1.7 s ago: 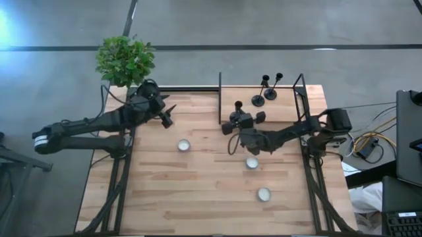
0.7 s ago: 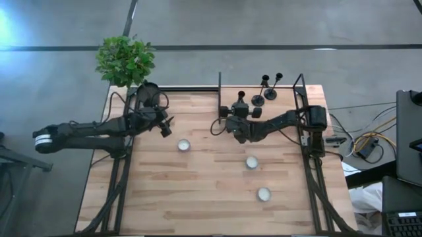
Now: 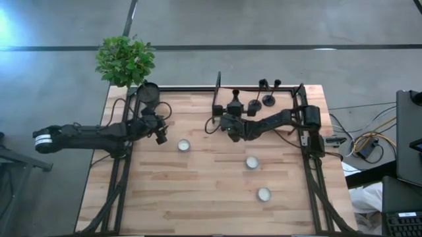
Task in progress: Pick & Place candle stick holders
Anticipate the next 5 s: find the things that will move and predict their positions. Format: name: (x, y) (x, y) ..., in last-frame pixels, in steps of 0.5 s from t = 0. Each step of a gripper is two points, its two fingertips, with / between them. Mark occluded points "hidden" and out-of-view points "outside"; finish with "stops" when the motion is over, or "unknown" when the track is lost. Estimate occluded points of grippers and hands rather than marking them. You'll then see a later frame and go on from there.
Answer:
black candlestick holder: (235, 103) (237, 99) (239, 96) (240, 94) (239, 94) stops
robot's right gripper: (238, 93)/(238, 93) (242, 92)/(242, 92) (244, 87)/(244, 87) (242, 87)/(242, 87) (242, 87)/(242, 87) (241, 86)/(241, 86) stops

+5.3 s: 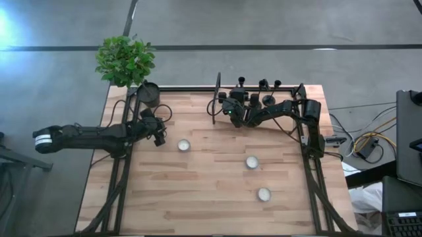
robot's right gripper: (238, 85)/(242, 85) (235, 85)/(242, 85) (233, 85)/(242, 85) (232, 86)/(242, 86) (234, 87)/(243, 87) (234, 89)/(243, 89) (232, 95)/(241, 95) (235, 108)/(243, 106) (264, 116)/(265, 116) (282, 123)/(282, 123) (278, 130)/(278, 130)

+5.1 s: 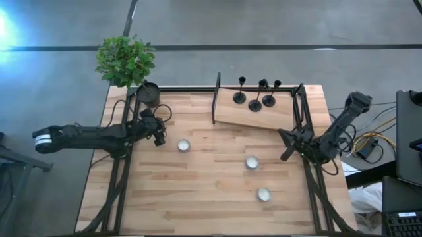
robot's right gripper: (278, 130)/(278, 130) (282, 122)/(282, 122) (285, 128)/(285, 128) (286, 145)/(286, 145) (283, 145)/(283, 145) (287, 139)/(287, 139) (293, 134)/(293, 134) (295, 129)/(295, 129) (297, 126)/(297, 126) (298, 123)/(298, 123) (299, 121)/(299, 121)

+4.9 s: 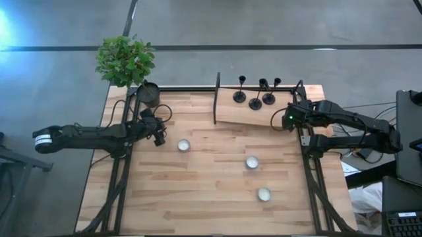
robot's right gripper: (299, 122)/(299, 122) (300, 118)/(300, 118) (300, 117)/(300, 117) (298, 117)/(298, 117) (292, 118)/(292, 118) (273, 141)/(273, 141) (267, 173)/(267, 173) (267, 182)/(270, 175) (267, 188)/(273, 172) (263, 195)/(266, 178) (266, 204)/(270, 188)

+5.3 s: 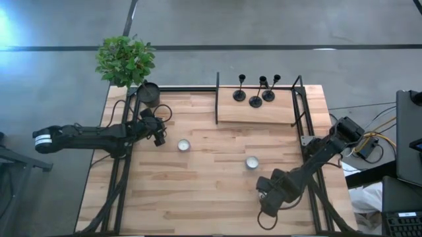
white tealight candle: (264, 194) (264, 194) (264, 194) (264, 194) (263, 194) (263, 194) hidden hidden hidden (268, 134) (270, 131)
robot's right gripper: (265, 203)/(270, 188) (262, 203)/(267, 188) (260, 203)/(265, 189) (260, 202)/(264, 188) (260, 200)/(264, 189) (260, 201)/(264, 189) (261, 196)/(266, 185) (261, 183)/(266, 172) (257, 159)/(265, 151) (256, 141)/(265, 135) (261, 131)/(271, 126)

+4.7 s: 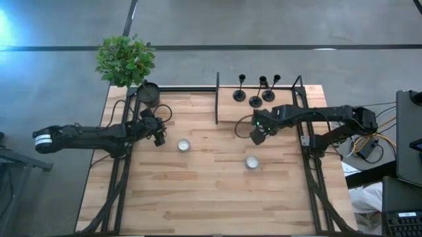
white tealight candle: (268, 134) (272, 128) (276, 122) (277, 119) (277, 118) (277, 117) stops
robot's right gripper: (258, 136)/(268, 130) (265, 129)/(275, 125) (268, 124)/(278, 121) (267, 122)/(277, 118) (268, 121)/(277, 116) (270, 118)/(279, 113) (270, 117)/(279, 111) (269, 118)/(278, 113) (269, 118)/(278, 113) (268, 118)/(279, 112) (269, 115)/(280, 108)

